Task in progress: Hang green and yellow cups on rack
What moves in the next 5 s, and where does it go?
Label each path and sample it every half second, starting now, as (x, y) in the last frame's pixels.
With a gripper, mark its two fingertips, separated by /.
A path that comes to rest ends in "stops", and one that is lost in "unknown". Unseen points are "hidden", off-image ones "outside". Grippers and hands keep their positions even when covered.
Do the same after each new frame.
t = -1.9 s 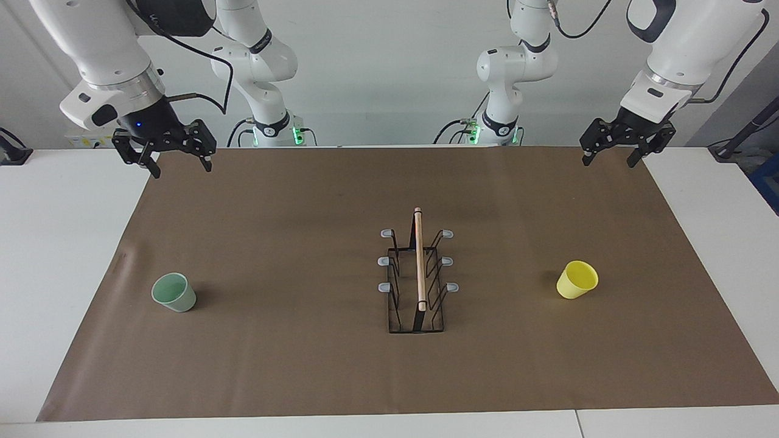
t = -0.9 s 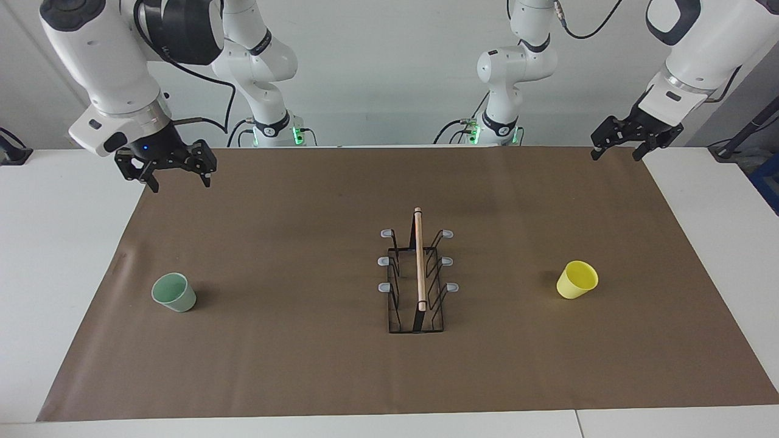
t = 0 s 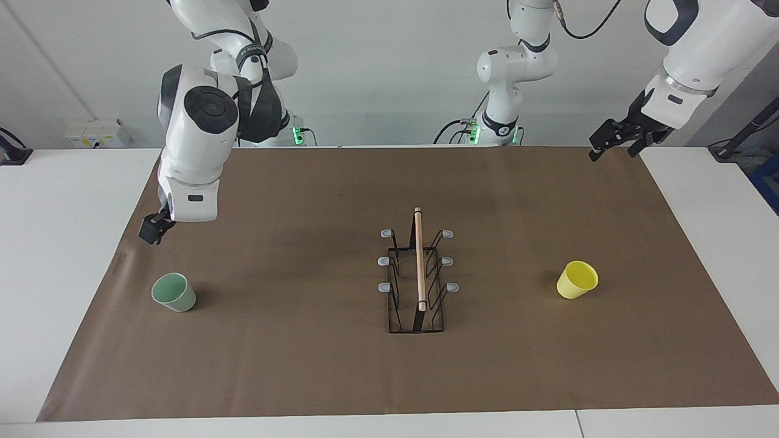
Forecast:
green cup: (174, 292) (174, 292) (174, 292) (174, 292) (174, 292) (174, 292) (174, 292) (173, 292) (163, 293) stops
robot's left gripper: (595, 157)/(631, 153) (625, 197)/(656, 188) (639, 248)/(649, 230) (631, 272)/(617, 246) (626, 268)/(600, 244) (615, 268)/(586, 245) (599, 274)/(570, 251) (594, 281)/(563, 260) (596, 284)/(564, 264) (595, 286)/(563, 266) (601, 289)/(568, 270)
robot's right gripper: (153, 240)/(185, 213) (189, 267)/(194, 234) (226, 288)/(224, 256) (196, 295)/(199, 265) (217, 301)/(217, 273) (207, 307)/(207, 280) (196, 310)/(195, 284) (184, 313)/(180, 287) (169, 315)/(163, 290) stops

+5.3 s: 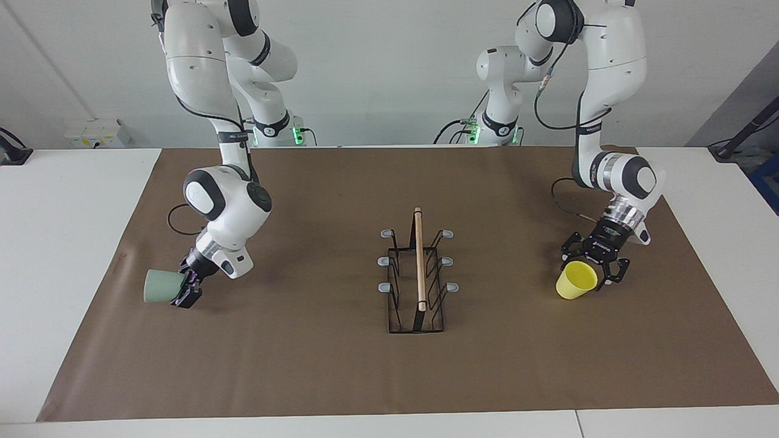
green cup: (164, 287) (205, 270) (265, 248) (320, 229) (372, 211) (397, 211) (389, 219) (390, 220) (387, 225) (389, 234) (391, 244)
yellow cup: (577, 280) (577, 280) (576, 280) (577, 280) (578, 280) (595, 276) (583, 284) (576, 285) (570, 277) (580, 269) (589, 262)
robot's left gripper: (598, 291)/(565, 271) (595, 293)/(562, 274) (587, 296)/(555, 276) (581, 297)/(554, 282) (587, 299)/(563, 286) (605, 297)/(586, 283) (595, 304)/(583, 291) (581, 306)/(574, 296) (575, 295)/(579, 284) (576, 288)/(588, 276) (588, 280)/(604, 265)
robot's right gripper: (173, 306)/(175, 287) (210, 293)/(216, 275) (275, 267)/(287, 249) (330, 252)/(348, 233) (372, 231)/(394, 210) (393, 228)/(415, 211) (382, 238)/(403, 224) (387, 234)/(409, 221) (385, 240)/(405, 228) (380, 244)/(403, 231) (378, 244)/(409, 225)

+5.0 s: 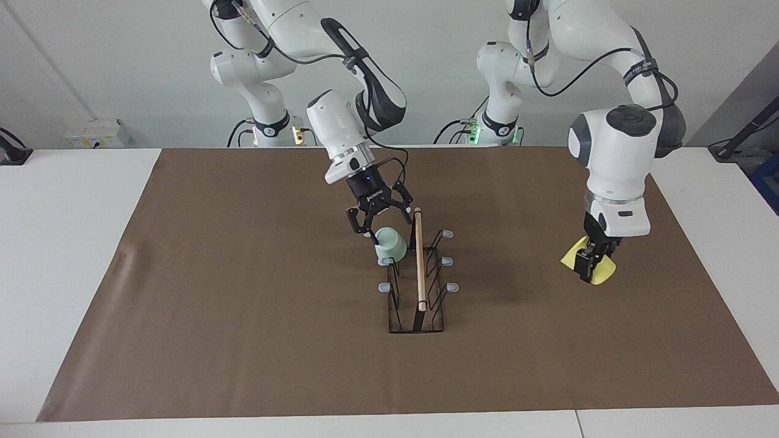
yellow cup: (589, 262) (579, 246) (561, 228) (516, 224) (487, 226) (475, 227) (464, 225) (458, 224) (453, 224) (447, 233) (441, 245)
robot's left gripper: (588, 280)/(603, 265) (573, 265)/(591, 245) (560, 242)/(576, 219) (515, 241)/(527, 218) (487, 247)/(499, 225) (477, 243)/(489, 222) (467, 243)/(479, 223) (461, 241)/(474, 221) (457, 240)/(470, 221) (447, 240)/(465, 213) (455, 239)/(472, 212)
robot's right gripper: (378, 244)/(409, 225) (379, 247)/(408, 226) (348, 254)/(375, 227) (292, 265)/(317, 236) (248, 263)/(266, 233) (232, 252)/(245, 221) (204, 232)/(218, 199) (196, 215)/(217, 183) (198, 207)/(226, 177) (209, 199)/(250, 178) (182, 196)/(228, 182)

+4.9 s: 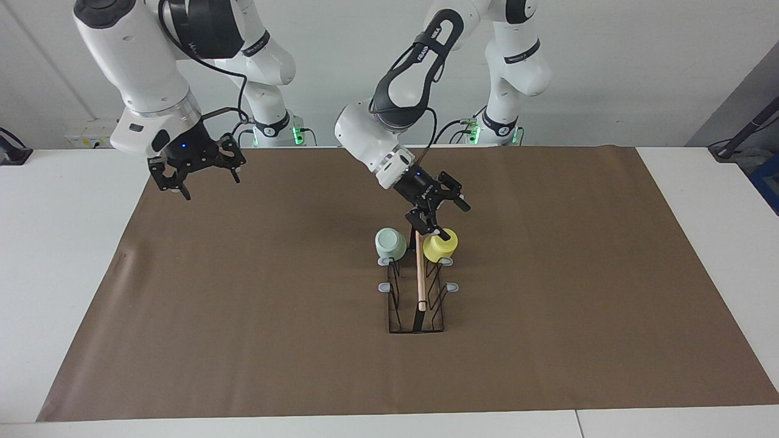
robot's left gripper: (451, 239)/(469, 212) (507, 235)/(522, 205) (561, 264)/(575, 235) (620, 267)/(633, 242) (660, 233)/(679, 214) (626, 193)/(654, 180) (584, 162)/(623, 159) (580, 154)/(621, 154) (585, 143)/(628, 144) stops
robot's right gripper: (189, 196)/(235, 181) (168, 187)/(216, 178) (175, 175)/(224, 166) (176, 174)/(222, 168) (166, 175)/(213, 171) (168, 176)/(215, 172) (169, 176)/(216, 172) (169, 165)/(216, 160) (172, 178)/(219, 173) (179, 167)/(224, 162) (171, 181)/(215, 176)

